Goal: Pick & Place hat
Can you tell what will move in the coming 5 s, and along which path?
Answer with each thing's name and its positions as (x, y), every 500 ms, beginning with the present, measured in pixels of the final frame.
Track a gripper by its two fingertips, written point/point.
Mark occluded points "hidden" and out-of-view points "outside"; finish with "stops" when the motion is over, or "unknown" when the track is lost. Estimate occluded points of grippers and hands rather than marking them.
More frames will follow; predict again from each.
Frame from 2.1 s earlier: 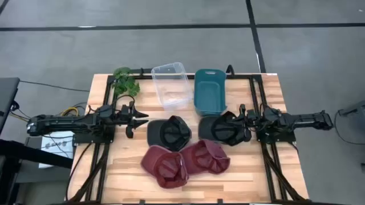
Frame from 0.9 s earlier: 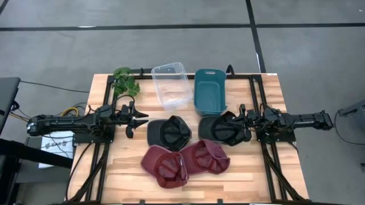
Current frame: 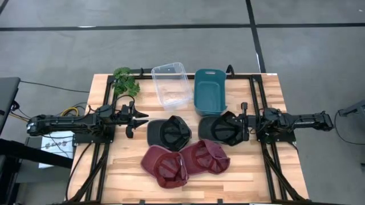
clear plastic bin: (172, 85) (172, 85) (172, 85) (172, 85) (172, 85) (172, 85) (172, 85) (172, 85) (173, 85) (176, 81) (177, 79)
robot's left gripper: (149, 117)/(148, 121) (148, 115)/(148, 119) (148, 117)/(147, 122) (164, 130)/(162, 134) (165, 126)/(165, 130) (172, 118)/(172, 126) (181, 119)/(181, 126) (183, 117)/(182, 124) (183, 123)/(182, 128) stops

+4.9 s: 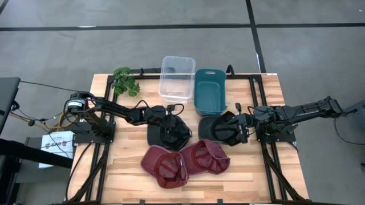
black baseball cap: (169, 133) (170, 134) (180, 129) (187, 127) (183, 135) (185, 138) (181, 142) stops
robot's left gripper: (182, 124)/(182, 126) (184, 127)/(184, 127) (183, 117)/(183, 117) (178, 120)/(178, 121) (177, 123)/(177, 123) (176, 127)/(176, 128) (176, 127)/(176, 127) (174, 127)/(174, 127) (173, 126)/(173, 126) stops
robot's right gripper: (222, 126)/(222, 126) (222, 126)/(222, 126) (221, 124)/(221, 124) (215, 129)/(214, 126) (206, 134)/(205, 127) (204, 135)/(202, 127) (204, 135)/(203, 128) (204, 141)/(203, 135) (203, 140)/(202, 133) (203, 139)/(201, 132) (191, 142)/(189, 135)

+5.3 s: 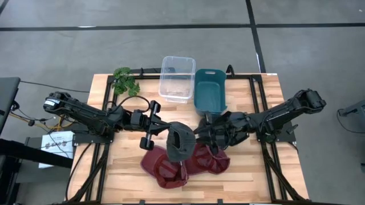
black baseball cap: (181, 141) (181, 141) (181, 141) (180, 141) (180, 141) (175, 138) (176, 139) (182, 137) (189, 136) (196, 136) (193, 131)
robot's left gripper: (171, 126)/(171, 126) (172, 126)/(172, 126) (172, 126)/(172, 126) (172, 125)/(172, 126) (172, 125)/(172, 125) (172, 125)/(172, 125) (172, 124)/(172, 125) (175, 114)/(176, 119) (176, 115)/(177, 121) (171, 124)/(172, 130) (165, 112)/(167, 118)
robot's right gripper: (192, 142)/(190, 136) (195, 142)/(195, 138) (198, 147)/(198, 144) (196, 150)/(195, 146) (190, 149)/(189, 144) (182, 147)/(181, 144) (183, 144)/(183, 144) (189, 143)/(189, 142) (191, 134)/(191, 134) (199, 136)/(199, 136) (195, 133)/(195, 132)

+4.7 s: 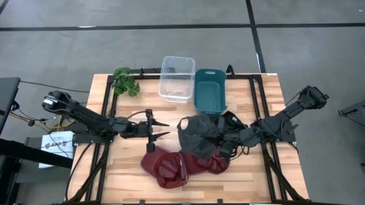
black baseball cap: (198, 136) (192, 129) (188, 132) (186, 137) (191, 132) (196, 126) (201, 121) (205, 112) (205, 89) (208, 72) (210, 82)
robot's left gripper: (170, 125)/(170, 131) (173, 109)/(175, 114) (192, 125)/(192, 129) (190, 138)/(189, 141) (190, 143)/(189, 145) (192, 134)/(191, 137) (189, 113)/(190, 115) (174, 105)/(175, 107) (170, 107)/(171, 109) stops
robot's right gripper: (200, 137)/(200, 137) (191, 129)/(191, 128) (186, 122)/(186, 122) (186, 124)/(186, 124) (190, 121)/(190, 121) (192, 106)/(192, 105) (198, 110)/(198, 109) (203, 104)/(203, 103) (206, 68)/(206, 67) (206, 60)/(206, 59) (209, 70)/(209, 69)

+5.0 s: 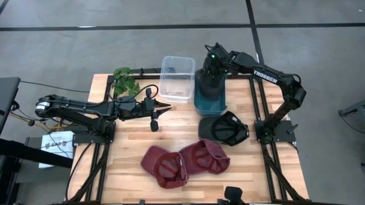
robot's left gripper: (171, 106)/(171, 108) (171, 105)/(171, 107) (173, 107)/(173, 109) (174, 112)/(174, 114) (179, 136)/(178, 138) (179, 152)/(179, 155) (178, 157)/(177, 159) stops
robot's right gripper: (209, 70)/(209, 69) (212, 67)/(212, 66) (211, 70)/(213, 66) (223, 70)/(226, 64) (223, 113)/(225, 107) (228, 149)/(229, 143) (233, 161)/(235, 156) (230, 148)/(234, 141) (231, 140)/(234, 133) (231, 138)/(231, 137) (236, 139)/(236, 139)

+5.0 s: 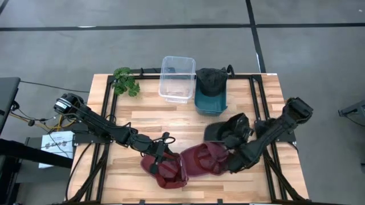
black baseball cap: (229, 130) (232, 132) (221, 129) (207, 131) (197, 128) (192, 125) (196, 122) (202, 124) (200, 129) (196, 132) (188, 125)
maroon baseball cap: (205, 159) (209, 171) stops
robot's left gripper: (177, 158)/(176, 160) (177, 158)/(176, 160) (178, 158)/(177, 160) (179, 157)/(178, 162) (181, 155)/(179, 163) (184, 151)/(183, 158) (184, 140)/(184, 147) (183, 133)/(184, 141) (185, 133)/(186, 140) (185, 134)/(186, 141) (184, 135)/(184, 136)
robot's right gripper: (236, 139)/(236, 139) (233, 135)/(233, 135) (227, 129)/(227, 129) (214, 132)/(214, 132) (204, 127)/(204, 127) (197, 123)/(197, 123) (197, 124)/(197, 124) (196, 129)/(196, 129) (195, 133)/(195, 133) (192, 136)/(192, 136) (193, 136)/(193, 135)

